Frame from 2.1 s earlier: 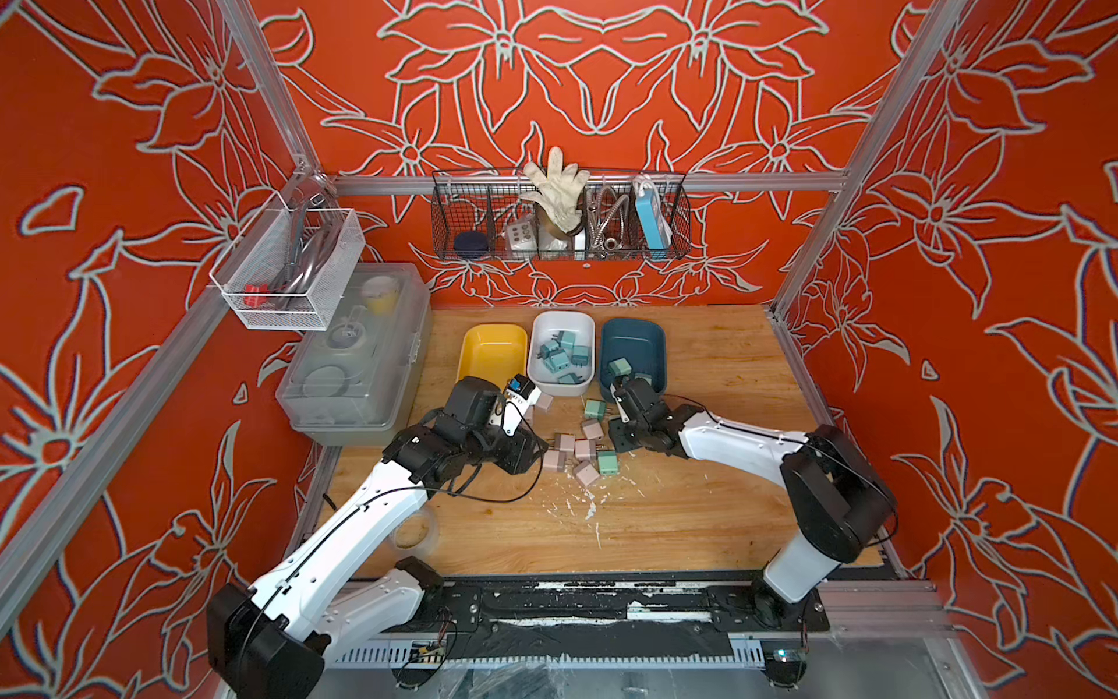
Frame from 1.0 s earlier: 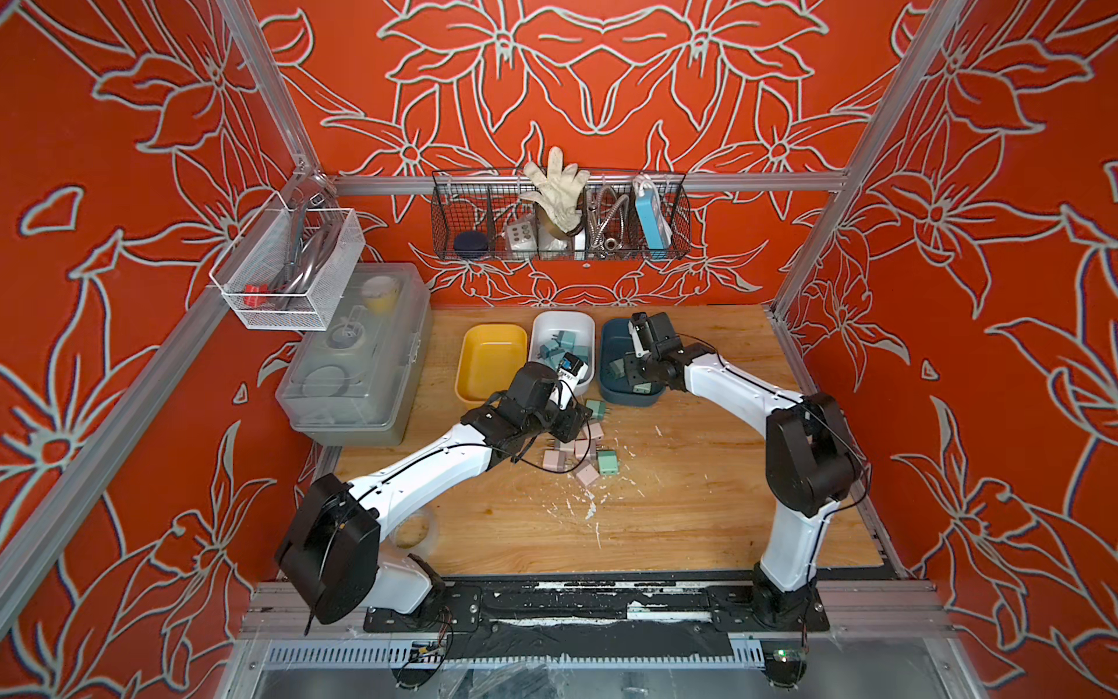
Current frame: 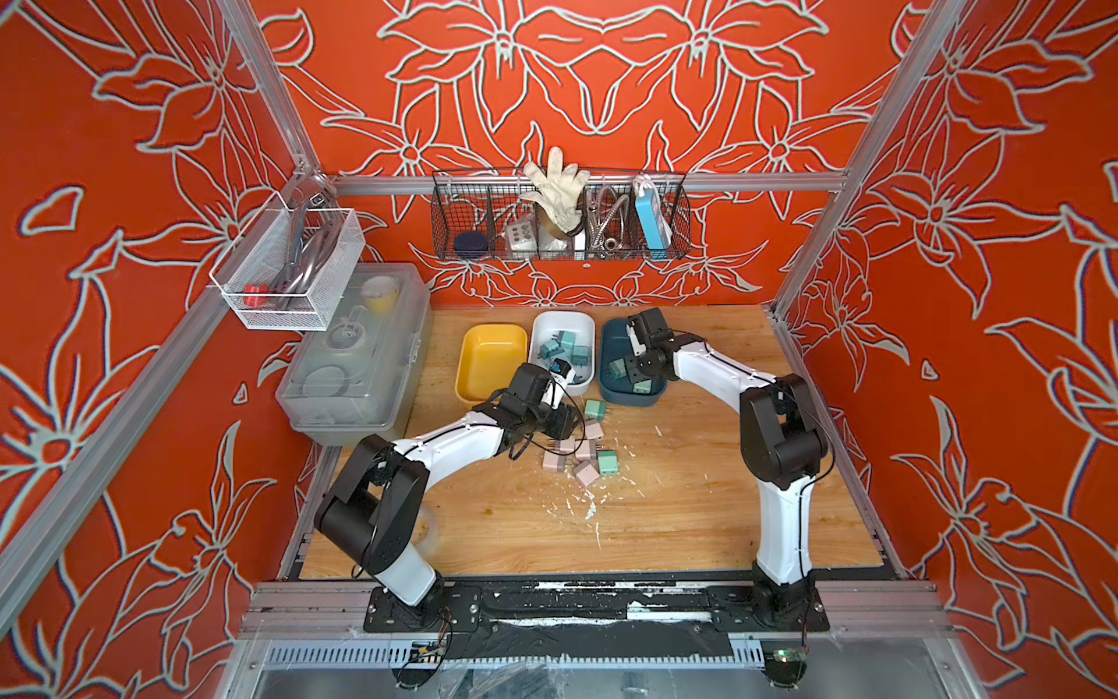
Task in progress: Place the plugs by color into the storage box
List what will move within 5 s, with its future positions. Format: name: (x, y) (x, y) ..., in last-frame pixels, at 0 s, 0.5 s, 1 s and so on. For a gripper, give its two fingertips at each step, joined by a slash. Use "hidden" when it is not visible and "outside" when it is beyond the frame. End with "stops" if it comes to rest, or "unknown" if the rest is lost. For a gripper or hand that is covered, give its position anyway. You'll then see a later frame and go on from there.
robot's left gripper: (563, 411)/(581, 419) (565, 412)/(584, 418) (576, 432)/(595, 438) (556, 455)/(576, 468) (524, 459)/(545, 484) (537, 498)/(553, 525) (536, 500)/(551, 529) (535, 498)/(550, 527) (531, 490)/(549, 514) (550, 459)/(571, 475) (586, 432)/(607, 447)
robot's right gripper: (631, 370)/(648, 365) (634, 356)/(658, 350) (636, 388)/(660, 383) (613, 450)/(637, 438) (599, 459)/(624, 446) (591, 464)/(615, 451) (597, 467)/(621, 454) (599, 469)/(617, 458) (609, 468)/(624, 457) (608, 413)/(625, 403) (628, 376)/(647, 370)

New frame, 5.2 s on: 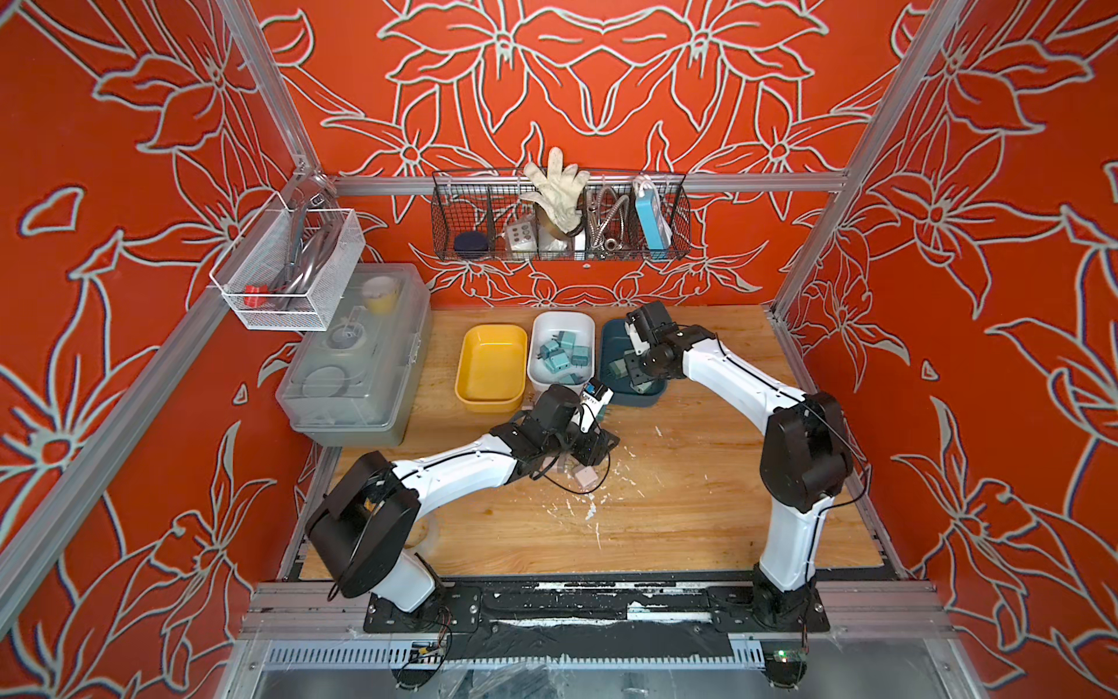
robot's left gripper: (598, 427)/(618, 442) (609, 410)/(628, 424) (601, 403)/(619, 414) (592, 408)/(610, 418) (585, 411)/(604, 420) (569, 417)/(588, 425) (549, 423)/(569, 433) (533, 439)/(553, 459) (530, 454)/(549, 476) (527, 452)/(546, 473) (525, 449)/(545, 467)
robot's right gripper: (632, 371)/(650, 366) (642, 358)/(659, 353) (637, 351)/(653, 349) (616, 334)/(637, 332) (614, 362)/(635, 360) (588, 385)/(610, 378) (589, 411)/(612, 401) (588, 413)/(611, 402) (583, 413)/(605, 402) (584, 415)/(601, 407) (588, 420)/(603, 412)

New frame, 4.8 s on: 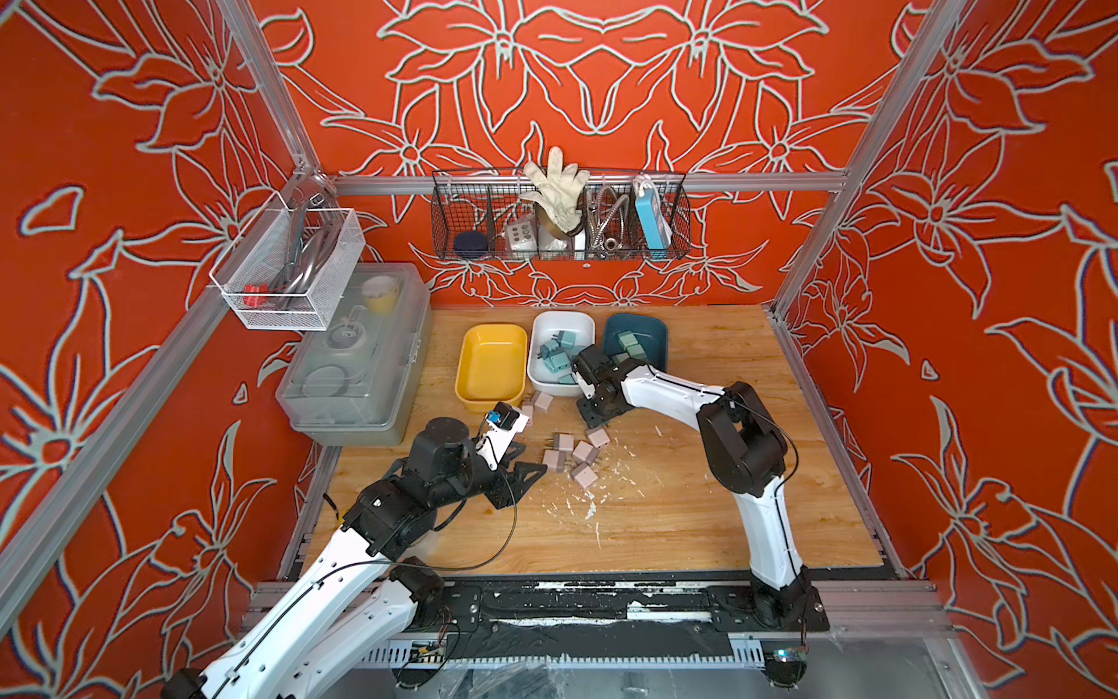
robot's left gripper: (526, 450)/(545, 468) (523, 447)/(543, 463) (533, 438)/(552, 450) (557, 419)/(578, 427) (581, 392)/(601, 400) (584, 396)/(603, 404) (584, 395)/(603, 404) (583, 398)/(603, 406) (579, 407)/(599, 413) (562, 430)/(583, 433) (549, 470)/(571, 475)
robot's right gripper: (587, 419)/(603, 410) (589, 420)/(604, 412) (588, 410)/(603, 401) (594, 386)/(610, 379) (624, 350)/(640, 345) (637, 348)/(653, 342) (640, 345)/(663, 335) (635, 353)/(657, 344) (631, 350)/(654, 344) (610, 391)/(632, 383) (613, 437)/(634, 428)

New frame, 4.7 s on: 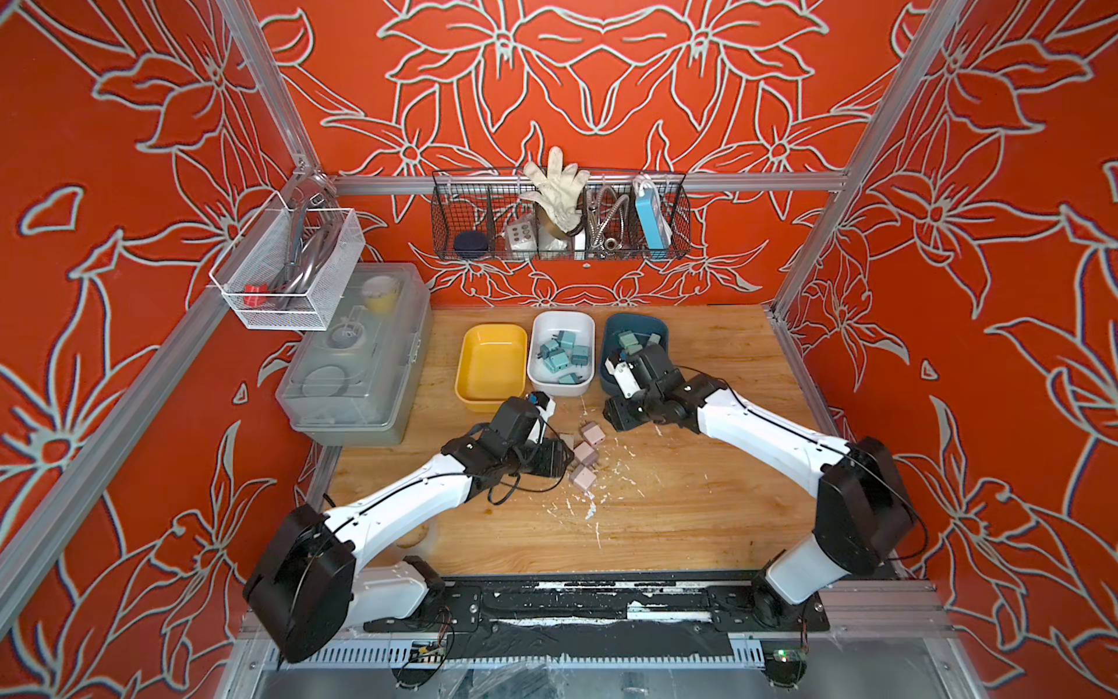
robot's left gripper: (551, 454)/(573, 457) (551, 473)/(573, 479) (569, 471)/(591, 481) (578, 476)/(599, 487) (579, 477)/(596, 488) (574, 452)/(592, 463) (535, 413)/(554, 419) (498, 376)/(516, 376) (501, 344)/(518, 343) stops
robot's right gripper: (605, 413)/(627, 404) (617, 447)/(638, 438) (626, 460)/(647, 449) (627, 459)/(649, 447) (630, 458)/(652, 446) (625, 456)/(647, 445) (613, 432)/(635, 425) (589, 411)/(611, 405) (570, 399)/(591, 391) stops

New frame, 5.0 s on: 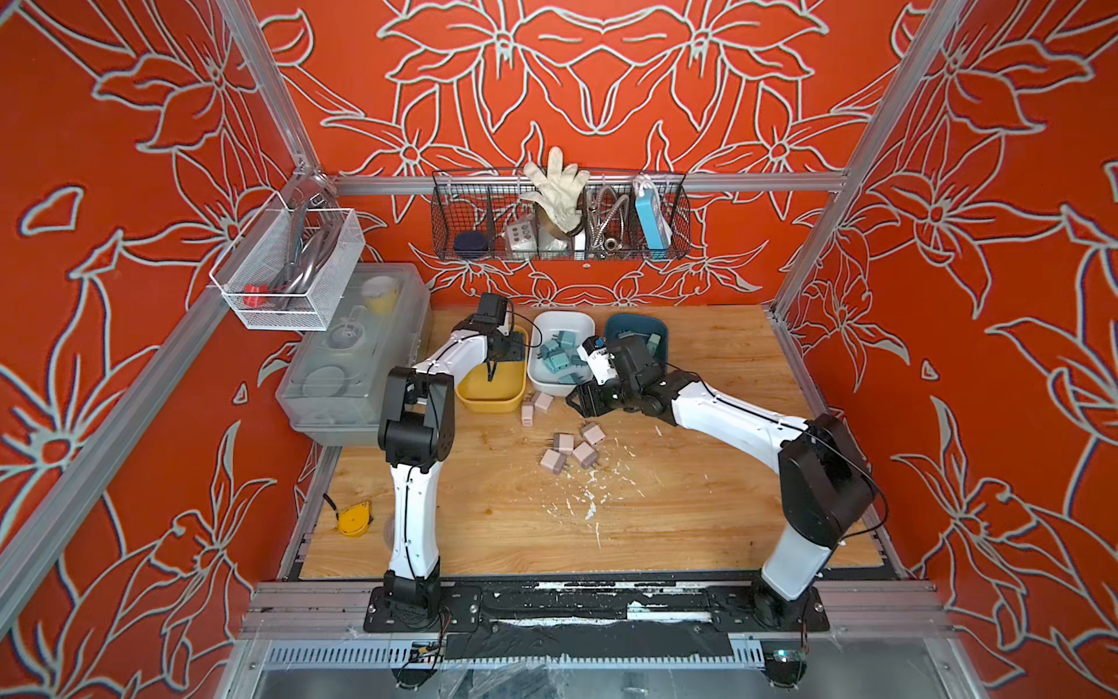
robot's left gripper: (498, 350)/(522, 349) (494, 361)/(519, 358) (520, 409)/(545, 409) (539, 453)/(565, 459) (538, 466)/(563, 474) (542, 464)/(560, 471) (544, 457)/(561, 463) (535, 448)/(553, 453) (511, 425)/(530, 426) (499, 385)/(517, 383) (501, 372)/(517, 370)
robot's right gripper: (567, 400)/(587, 392) (576, 405)/(597, 399) (586, 420)/(607, 415) (594, 428)/(615, 423) (595, 428)/(616, 423) (594, 430)/(615, 425) (594, 431)/(615, 426) (593, 431)/(615, 426) (591, 433)/(613, 427) (584, 431)/(606, 425) (576, 429)/(597, 423)

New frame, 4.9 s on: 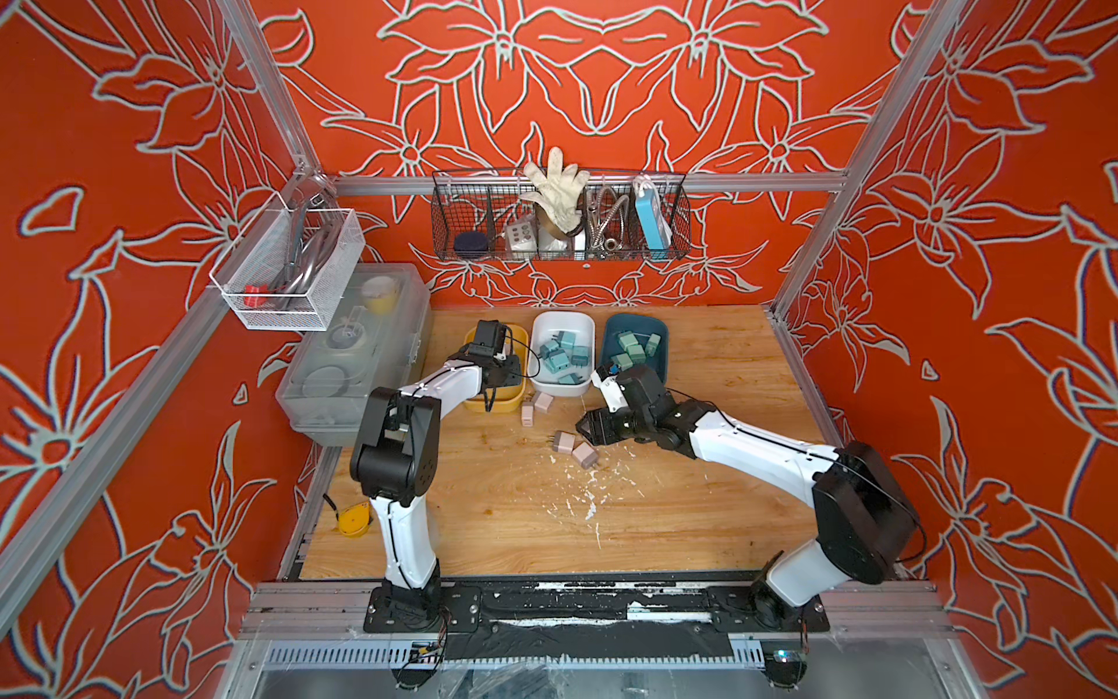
robot's left gripper: (500, 372)/(517, 370) (497, 369)/(520, 366) (493, 375)/(517, 372) (489, 374)/(514, 370) (489, 373)/(515, 370) (513, 385)/(540, 386) (543, 437)/(569, 442) (549, 448)/(574, 453) (553, 438)/(577, 443) stops
robot's right gripper: (576, 427)/(598, 421) (573, 429)/(594, 423) (573, 430)/(594, 423) (573, 431)/(594, 424) (575, 427)/(596, 420) (587, 431)/(608, 423) (617, 452)/(638, 442) (627, 453)/(649, 442) stops

